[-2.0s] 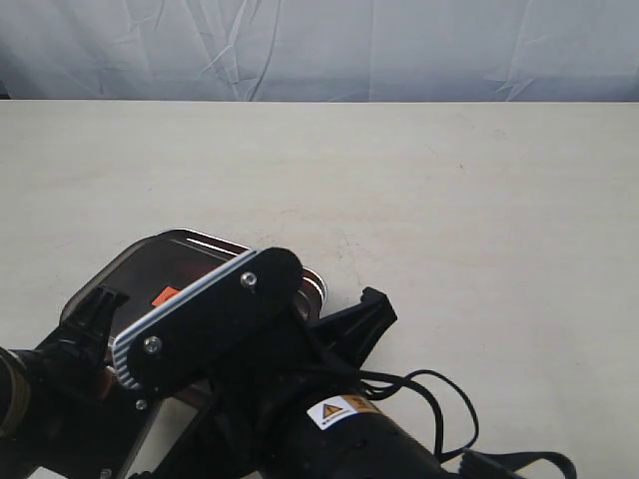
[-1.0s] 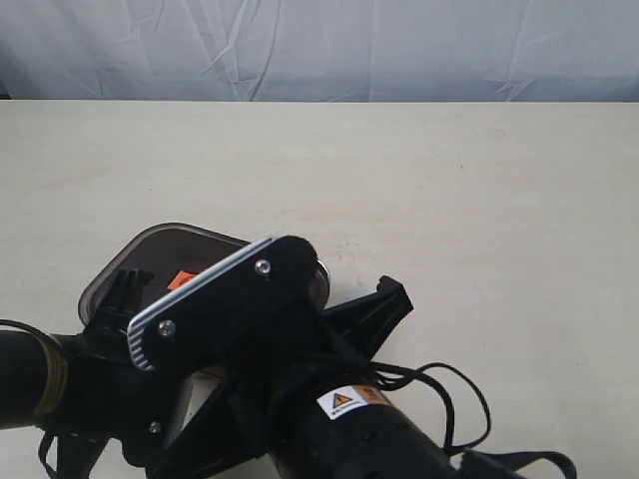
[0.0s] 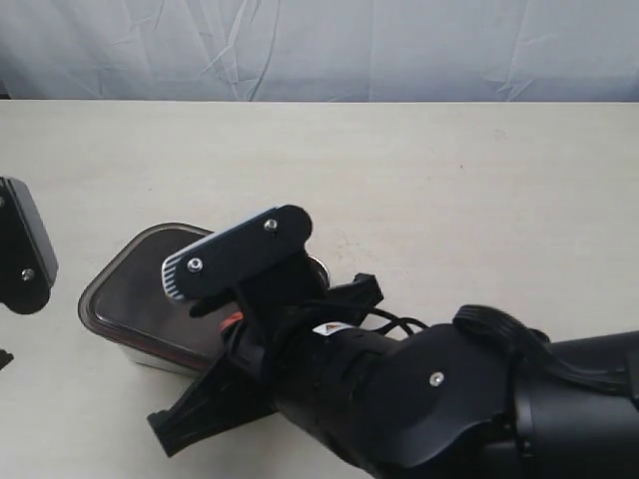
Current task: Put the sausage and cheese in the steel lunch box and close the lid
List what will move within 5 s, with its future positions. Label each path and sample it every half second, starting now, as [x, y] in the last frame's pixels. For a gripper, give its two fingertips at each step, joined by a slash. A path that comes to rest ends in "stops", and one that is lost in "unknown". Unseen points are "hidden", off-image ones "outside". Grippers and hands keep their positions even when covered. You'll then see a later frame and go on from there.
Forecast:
dark translucent lid with orange valve: [205, 302] [205, 302] [205, 302] [205, 302] [205, 302] [205, 302] [211, 299] [223, 294] stops
robot's left gripper: [26, 234]/[26, 234] [78, 250]/[78, 251] [93, 274]/[93, 275] [92, 281]/[92, 282] [58, 232]/[58, 232] [101, 302]/[101, 302] [118, 341]/[119, 341] [117, 338]/[117, 338] [93, 292]/[93, 292] [104, 268]/[104, 269] [68, 248]/[68, 249]
robot's right gripper: [237, 328]/[237, 328] [203, 363]/[203, 362] [211, 352]/[211, 352] [233, 329]/[233, 329] [255, 311]/[255, 311] [248, 346]/[249, 346] [251, 344]/[251, 344] [256, 340]/[256, 340] [256, 340]/[256, 340] [261, 318]/[261, 318] [253, 204]/[253, 204]

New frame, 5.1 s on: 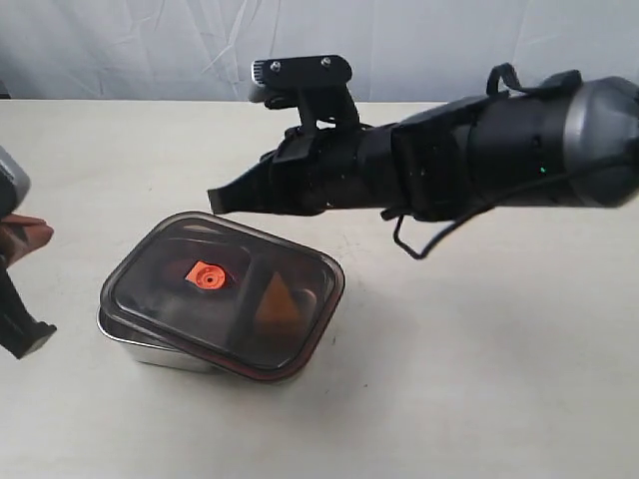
robot's left gripper: [43, 234]/[43, 235] outside [1, 214]/[2, 214] [3, 211]/[4, 212] [4, 211]/[4, 211] [4, 211]/[5, 211] [7, 213]/[8, 213] [11, 203]/[12, 204] [101, 233]/[101, 233] [114, 235]/[114, 236] [115, 236]/[115, 237]
robot's right gripper: [249, 188]/[249, 188] [205, 198]/[205, 198] [212, 191]/[212, 191] [211, 207]/[211, 207] [203, 220]/[203, 220] [205, 217]/[206, 217] [262, 159]/[262, 159] [335, 189]/[336, 189] [358, 299]/[358, 299] [345, 295]/[345, 295] [332, 263]/[332, 263]

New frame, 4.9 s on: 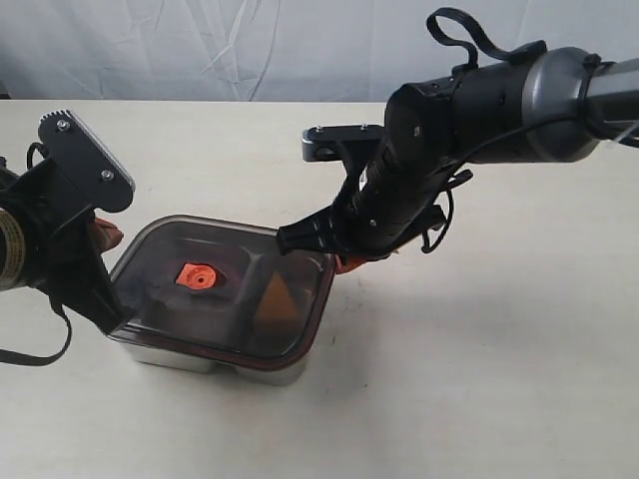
robot's left gripper: [115, 236]/[115, 237] [115, 237]/[115, 237] [115, 238]/[116, 238] [125, 235]/[125, 235] [147, 280]/[147, 280] [169, 285]/[169, 286] [118, 222]/[119, 222] outside outside outside outside
robot's right gripper: [334, 269]/[334, 269] [334, 263]/[334, 263] [339, 276]/[339, 276] [364, 246]/[364, 246] [294, 295]/[294, 295] [293, 289]/[293, 289] [319, 184]/[319, 184] [503, 172]/[504, 172] [467, 305]/[467, 305] [441, 307]/[442, 307] [439, 306]/[439, 306]

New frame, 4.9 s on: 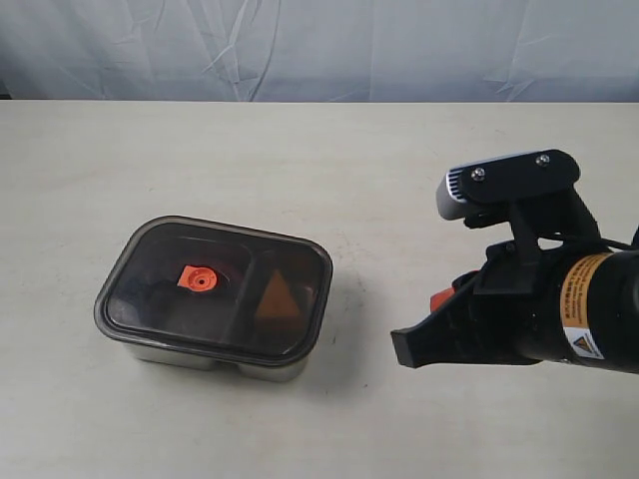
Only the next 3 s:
robot's right gripper: [440, 306]/[440, 306] [438, 304]/[438, 304] [443, 287]/[443, 287] [589, 256]/[589, 256] outside stops

